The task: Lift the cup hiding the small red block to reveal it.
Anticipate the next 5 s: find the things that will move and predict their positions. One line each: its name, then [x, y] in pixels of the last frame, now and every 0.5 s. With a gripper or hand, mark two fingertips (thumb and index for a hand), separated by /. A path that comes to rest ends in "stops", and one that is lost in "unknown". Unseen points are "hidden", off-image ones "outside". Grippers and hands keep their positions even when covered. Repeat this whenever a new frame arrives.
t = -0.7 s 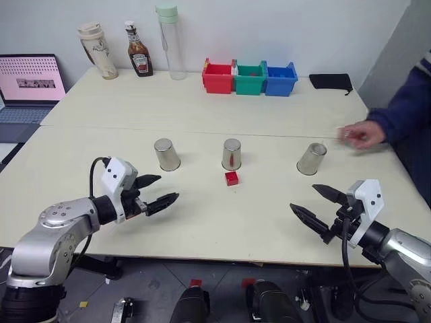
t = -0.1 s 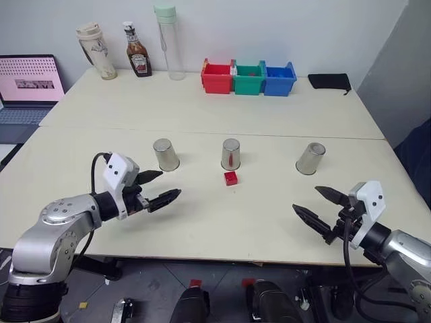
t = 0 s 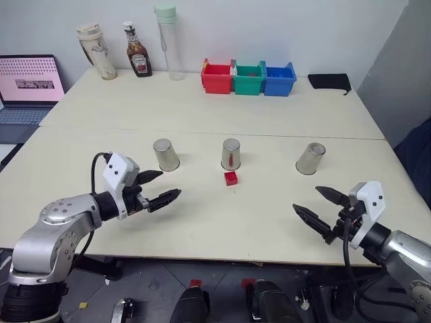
steel cup: [231, 154] [231, 154] [230, 152] [229, 155] [231, 154] [232, 153] [294, 156] [311, 161] stops
steel cup: [310, 159] [310, 159] [310, 159] [310, 159] [310, 159] [304, 160] [248, 160] [234, 159] stops
left gripper: [163, 172]/[181, 190] [165, 172]/[183, 191] [168, 173]/[185, 192] [171, 175]/[188, 193] [171, 176]/[188, 194] [171, 176]/[188, 194] [172, 174]/[188, 193] [174, 171]/[190, 191] [194, 171]/[208, 194] [221, 169]/[233, 195] [247, 158]/[261, 185]
right gripper: [293, 205]/[315, 187] [294, 203]/[316, 186] [294, 202]/[317, 185] [292, 203]/[316, 186] [291, 203]/[315, 186] [291, 203]/[315, 186] [289, 201]/[313, 185] [291, 203]/[314, 186] [303, 195]/[329, 185] [312, 183]/[340, 180] [302, 164]/[322, 160]
hand on the left: outside outside [357, 132]/[342, 130] [236, 156]/[217, 159] [237, 159]/[220, 160] [239, 162]/[222, 162] [301, 161]/[281, 157] [320, 163]/[297, 160] outside outside outside
hand on the right: outside outside outside outside outside [312, 157]/[293, 170] [257, 159]/[239, 168] [247, 160]/[228, 174] outside outside outside

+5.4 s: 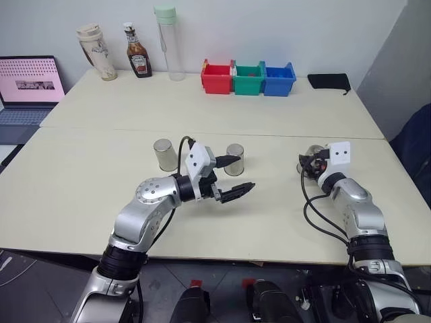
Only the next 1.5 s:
steel cup: [311, 161] [320, 162] [330, 164] [341, 166]
left gripper: [241, 158]/[255, 184] [239, 161]/[254, 187] [239, 165]/[253, 191] [238, 169]/[253, 195]
right gripper: [299, 156]/[319, 153] [307, 163]/[330, 160] [316, 172]/[343, 169] [326, 181]/[357, 178]

